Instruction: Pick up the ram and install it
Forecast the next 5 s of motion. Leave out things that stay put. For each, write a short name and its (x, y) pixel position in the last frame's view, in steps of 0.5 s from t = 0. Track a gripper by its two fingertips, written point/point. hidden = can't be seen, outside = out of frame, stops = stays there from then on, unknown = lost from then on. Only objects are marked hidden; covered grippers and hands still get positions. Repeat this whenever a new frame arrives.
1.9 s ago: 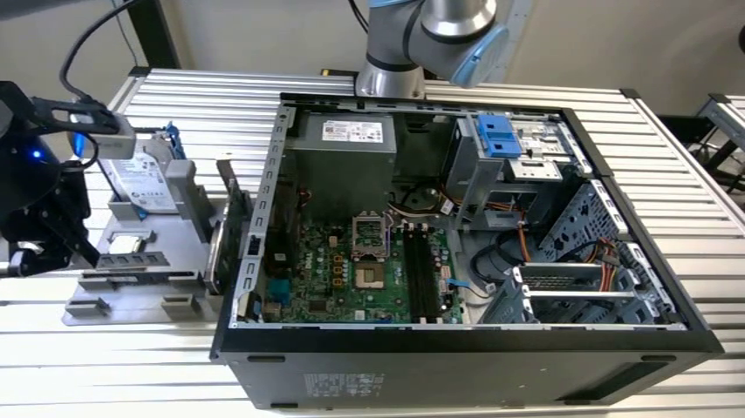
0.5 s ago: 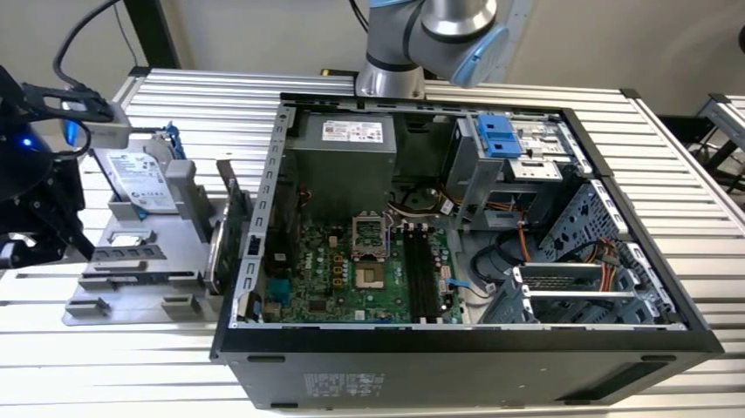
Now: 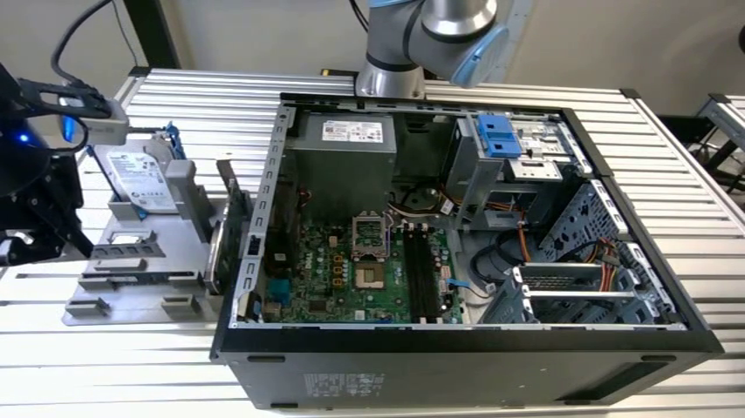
RAM stick: (93, 252) (91, 249) (88, 245) (87, 242) (86, 240) (85, 237) (83, 234) (80, 231) (79, 226) (77, 222) (74, 218)
gripper: (82, 257)/(82, 257) (79, 254)/(79, 254) (77, 250)/(77, 250) (74, 246)/(74, 246) (72, 244)/(72, 244) (70, 242)/(70, 242) (68, 239)/(68, 239) (65, 235)/(65, 235) (63, 231)/(63, 231) (61, 227)/(61, 227) (59, 224)/(59, 224)

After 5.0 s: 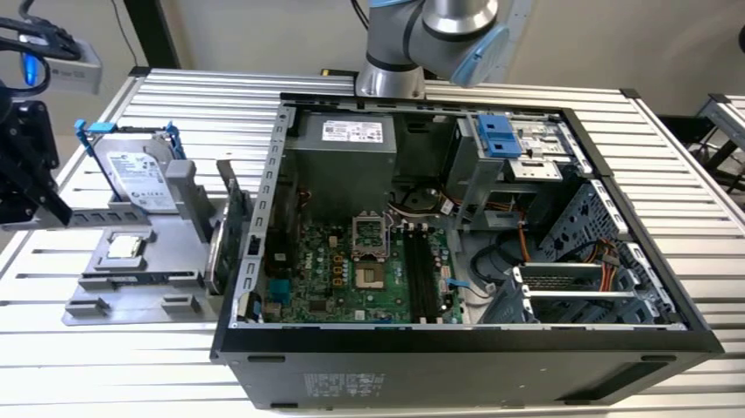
RAM stick: (74, 218) (72, 215) (69, 212) (67, 208) (65, 203) (63, 199) (59, 193) stops
gripper: (59, 224)/(59, 224) (57, 221)/(57, 221) (55, 217)/(55, 217) (53, 211)/(53, 211) (52, 208)/(52, 208) (49, 204)/(49, 204) (43, 197)/(43, 197) (38, 192)/(38, 192) stops

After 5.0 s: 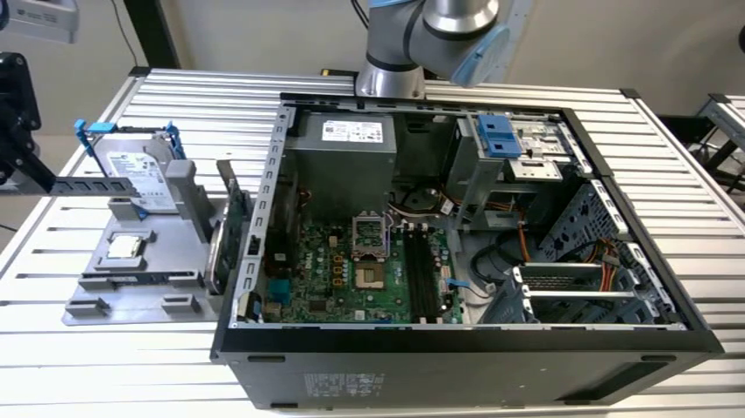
RAM stick: (58, 187) (79, 187) (95, 189) (106, 193) (112, 191) (119, 190) (127, 190) (134, 190) (145, 190) (164, 190) (180, 189)
gripper: (40, 190)/(40, 190) (57, 190)/(57, 190) (83, 190)/(83, 190) (93, 194)/(93, 194) (98, 193)/(98, 193) (110, 193)/(110, 193) (118, 193)/(118, 193) (118, 193)/(118, 193) (132, 193)/(132, 193) (150, 193)/(150, 193) (165, 192)/(165, 192)

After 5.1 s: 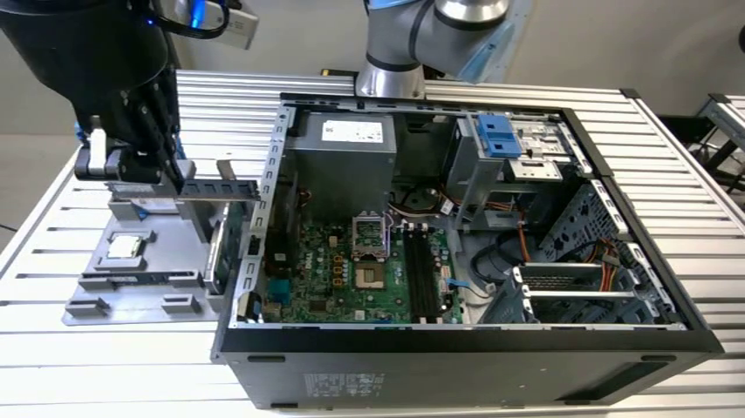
RAM stick: (183, 189) (189, 189) (193, 189) (196, 189) (202, 189) (212, 189) (222, 189) (235, 189) (247, 189) (258, 189) (269, 189)
gripper: (168, 191)/(168, 191) (177, 191)/(177, 191) (185, 191)/(185, 191) (185, 191)/(185, 191) (189, 191)/(189, 191) (200, 191)/(200, 191) (212, 191)/(212, 191) (224, 191)/(224, 191) (236, 191)/(236, 191) (247, 191)/(247, 191) (259, 191)/(259, 191)

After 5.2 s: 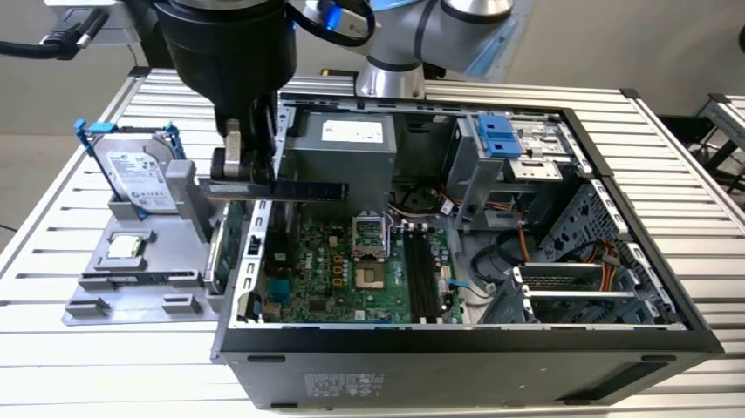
RAM stick: (274, 189) (287, 189) (300, 189) (312, 189) (324, 189) (335, 189) (347, 189) (358, 189) (370, 190) (383, 190) (401, 190)
gripper: (264, 191)/(264, 191) (276, 191)/(276, 191) (289, 191)/(289, 191) (301, 191)/(301, 191) (314, 191)/(314, 191) (326, 191)/(326, 191) (338, 191)/(338, 191) (348, 191)/(348, 191) (358, 191)/(358, 191) (371, 191)/(371, 191) (389, 191)/(389, 191)

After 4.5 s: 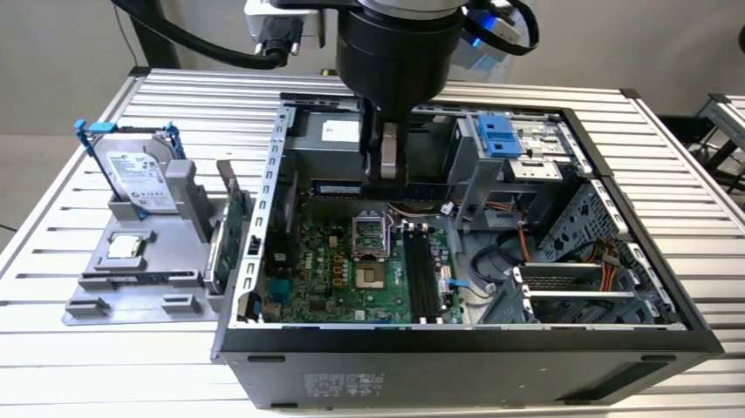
RAM stick: (383, 190) (401, 190) (418, 190) (434, 190) (451, 190) (465, 190) (472, 190) (479, 189) stops
gripper: (371, 191)/(371, 191) (389, 191)/(389, 191) (406, 191)/(406, 191) (422, 191)/(422, 191) (439, 191)/(439, 191) (453, 191)/(453, 191) (461, 191)/(461, 191) stops

